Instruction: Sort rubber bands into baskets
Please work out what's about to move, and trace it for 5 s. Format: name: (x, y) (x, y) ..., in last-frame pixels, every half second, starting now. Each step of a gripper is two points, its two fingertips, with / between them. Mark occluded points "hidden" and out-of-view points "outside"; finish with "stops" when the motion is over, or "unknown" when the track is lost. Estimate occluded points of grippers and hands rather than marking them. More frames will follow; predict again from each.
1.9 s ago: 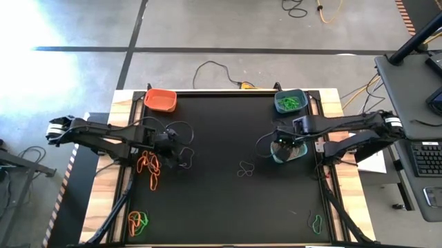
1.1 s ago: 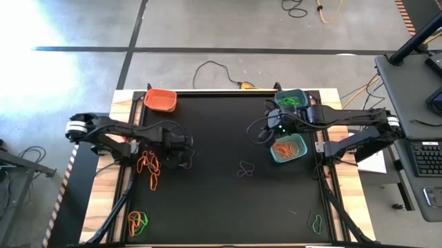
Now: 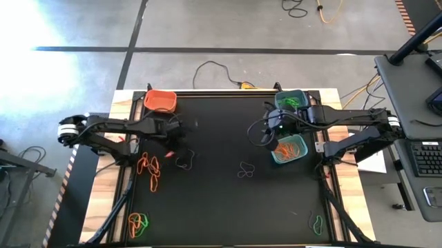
orange rubber band: (169, 154) (194, 148) (218, 143) (237, 138) (236, 139) (235, 139) hidden (264, 145) (282, 149) (288, 152) (288, 154)
left gripper: (173, 150)/(171, 152) (194, 146)/(193, 148) (215, 142)/(214, 144) (228, 137)/(228, 140) (208, 128)/(208, 135) (198, 124)/(200, 133) (209, 112)/(211, 121) (219, 98)/(219, 107) (219, 115)/(218, 123) (217, 141)/(218, 148) (212, 159)/(211, 166)
right gripper: (263, 130)/(263, 138) (254, 132)/(254, 140) (244, 134)/(245, 142) (237, 136)/(238, 143) (235, 138)/(236, 142) (236, 139)/(236, 141) (242, 139)/(243, 142) (262, 140)/(263, 143) (281, 144)/(282, 146) (286, 148)/(286, 151) (285, 150)/(286, 154)

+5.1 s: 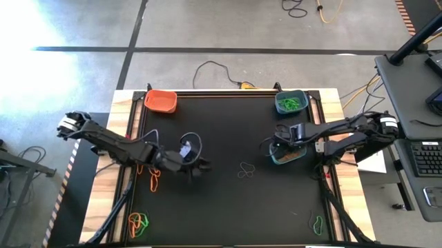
orange rubber band: (154, 180) (154, 180) (154, 180) (154, 180) (154, 180) (153, 181) (159, 181) (174, 180) (184, 179) hidden hidden
left gripper: (211, 162)/(209, 169) (183, 170)/(177, 177) (164, 173)/(155, 179) (159, 175)/(151, 180) (155, 177)/(153, 178) (155, 178)/(153, 180) (161, 178)/(159, 180) (176, 177)/(174, 179) (192, 172)/(190, 174) (209, 164)/(207, 166) (220, 156)/(219, 159)
right gripper: (285, 150)/(285, 154) (283, 147)/(285, 154) (280, 148)/(282, 156) (278, 147)/(280, 154) (275, 141)/(277, 149) (273, 141)/(275, 149) (267, 142)/(270, 151) (256, 144)/(260, 153) (245, 147)/(249, 156) (232, 151)/(235, 159) (222, 154)/(223, 161)

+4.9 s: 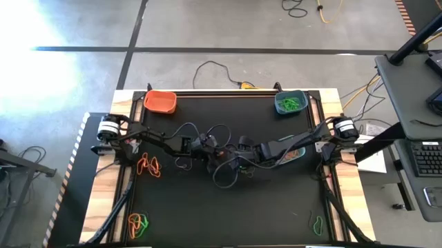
orange rubber band: hidden hidden (218, 157) (218, 157) (218, 157) (227, 156) (260, 153) hidden (282, 155) (283, 154) hidden
left gripper: (222, 157)/(221, 159) (212, 151)/(210, 156) (202, 145)/(200, 153) (197, 145)/(194, 155) (190, 147)/(185, 156) (186, 145)/(181, 154) (184, 147)/(177, 156) (181, 149)/(173, 158) (178, 149)/(170, 158) (168, 153)/(160, 161) (158, 157)/(152, 162)
right gripper: (222, 154)/(224, 161) (221, 155)/(222, 160) (220, 156)/(221, 159) (221, 156)/(221, 158) (222, 156)/(222, 158) (230, 154)/(230, 157) (261, 152)/(261, 154) (281, 151)/(281, 154) (282, 151)/(283, 155) (282, 148)/(283, 154) (269, 150)/(271, 158)

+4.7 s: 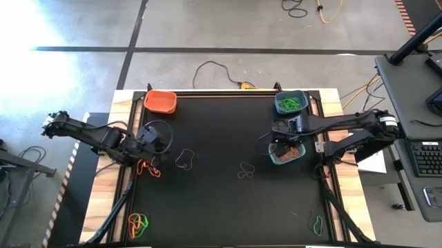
orange rubber band: (147, 161) hidden hidden hidden hidden hidden (215, 145) hidden (216, 150) (215, 154) (215, 155)
left gripper: (162, 156)/(154, 163) (156, 157)/(151, 162) (150, 159)/(148, 162) (157, 160)/(155, 163) (166, 161)/(164, 163) (184, 158)/(183, 160) (217, 146)/(217, 149) (220, 148)/(220, 150) (215, 149)/(214, 151) (201, 149)/(201, 152) (202, 149)/(201, 152)
right gripper: (282, 146)/(283, 154) (260, 152)/(262, 160) (238, 158)/(242, 167) (233, 158)/(237, 167) (233, 157)/(237, 166) (234, 153)/(237, 161) (236, 144)/(238, 153) (232, 146)/(234, 155) (220, 149)/(222, 153) (216, 151)/(217, 154) (216, 152)/(217, 154)

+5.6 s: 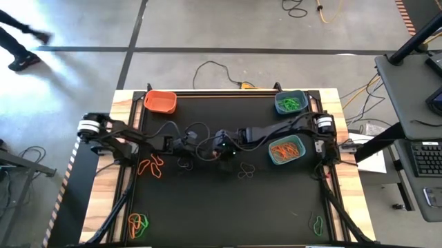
orange rubber band: (215, 154) (242, 154) (283, 150) (285, 152) (287, 154) (283, 152) stops
thin dark rubber band: hidden hidden (217, 156) (217, 156) (217, 156) hidden hidden hidden hidden (160, 101) hidden
left gripper: (207, 149)/(207, 151) (209, 150)/(208, 154) (211, 150)/(209, 157) (211, 151)/(209, 159) (213, 153)/(210, 160) (216, 155)/(214, 159) (219, 154)/(217, 156) (207, 131)/(206, 133) (182, 102)/(182, 104) (168, 100)/(169, 102) (163, 99)/(167, 103)
right gripper: (217, 152)/(218, 154) (242, 151)/(242, 153) (281, 147)/(282, 149) (283, 149)/(284, 152) (284, 150)/(285, 154) (284, 148)/(285, 154) (283, 146)/(285, 153) (283, 144)/(285, 152) (280, 154)/(283, 162) (274, 178)/(280, 185) (270, 181)/(275, 188)

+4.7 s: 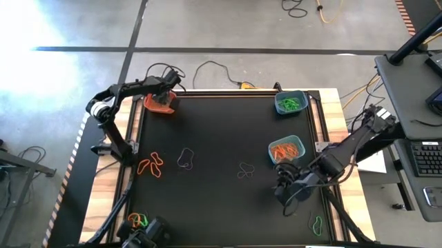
thin gray rubber band: (185, 158) (185, 158) (185, 158) hidden hidden hidden hidden hidden hidden (161, 100) hidden
left gripper: (162, 99)/(164, 101) (164, 99)/(168, 104) (175, 128)/(177, 136) (184, 148)/(181, 155) (189, 161)/(185, 166) (188, 157)/(187, 159) (179, 130)/(179, 132) (163, 96)/(165, 98) (162, 87)/(164, 89) (162, 96)/(165, 99) (162, 97)/(166, 102)
right gripper: (272, 187)/(278, 194) (268, 177)/(274, 185) (260, 149)/(264, 158) (262, 141)/(264, 150) (263, 136)/(264, 145) (264, 136)/(265, 144) (265, 135)/(267, 144) (265, 138)/(266, 146) (263, 141)/(265, 149) stops

